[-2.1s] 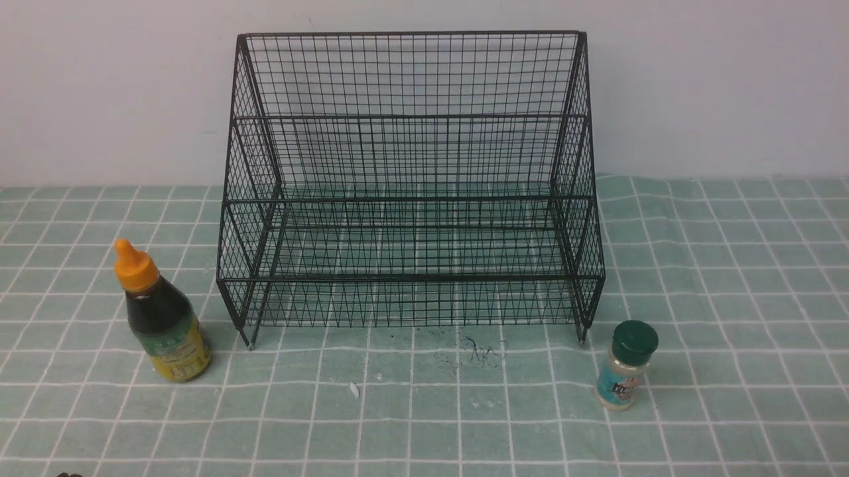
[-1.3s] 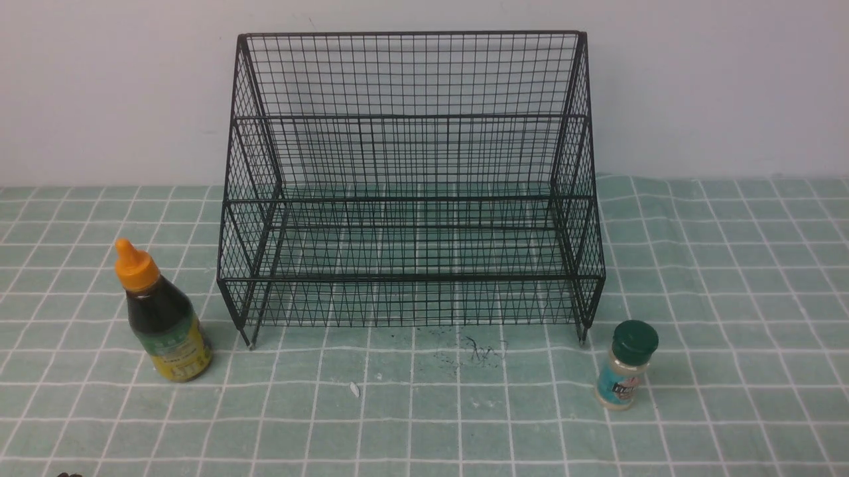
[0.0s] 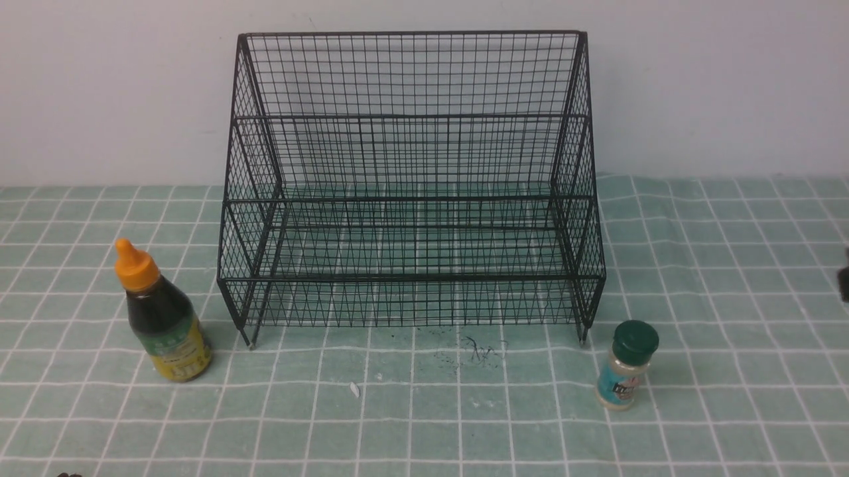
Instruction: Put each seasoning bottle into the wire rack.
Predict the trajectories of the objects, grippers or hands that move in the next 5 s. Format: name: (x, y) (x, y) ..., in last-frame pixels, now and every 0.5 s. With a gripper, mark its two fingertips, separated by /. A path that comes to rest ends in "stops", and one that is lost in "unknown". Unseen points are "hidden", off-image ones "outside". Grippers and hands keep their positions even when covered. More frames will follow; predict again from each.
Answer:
green-capped spice jar: (626, 364) (626, 364) (635, 361) (649, 312) (570, 221) (546, 257) (542, 269) stops
robot's right gripper: outside (674, 318)/(696, 311) (606, 354)/(662, 331) (649, 300)/(686, 281) (548, 188)/(583, 171) (524, 267)/(554, 251) (531, 220)/(575, 198) outside outside outside outside

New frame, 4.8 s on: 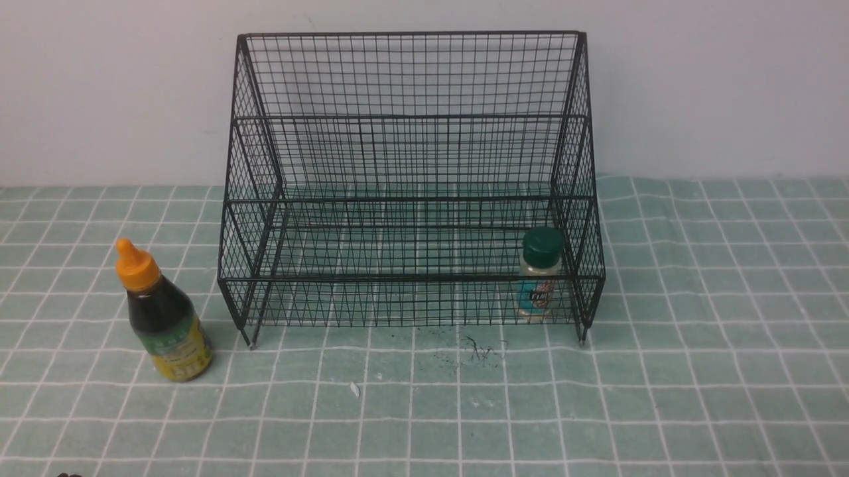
orange-capped dark sauce bottle: (163, 315) (163, 315) (163, 315) (163, 315) (163, 315) (163, 315) (163, 315) (163, 315) (179, 275) (247, 170) (262, 202)
robot's left gripper: outside outside outside (64, 465)/(64, 465) outside (84, 270)/(84, 270) (87, 228)/(144, 235) (126, 274)/(177, 279) (79, 208)/(122, 212) (216, 104)/(256, 110) (262, 179)/(296, 185)

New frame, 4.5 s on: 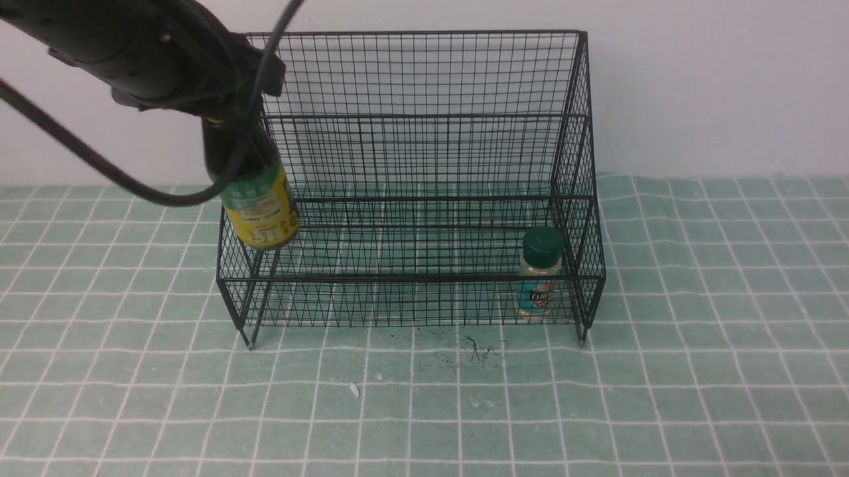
orange-capped dark sauce bottle: (247, 170) (262, 202) (278, 235) (284, 248) stops
robot's left gripper: (216, 104)/(256, 110) (262, 179)/(296, 185) (257, 207)/(302, 215) (159, 131)/(170, 133) outside (1, 337)/(1, 337) (6, 384)/(6, 384) outside stops

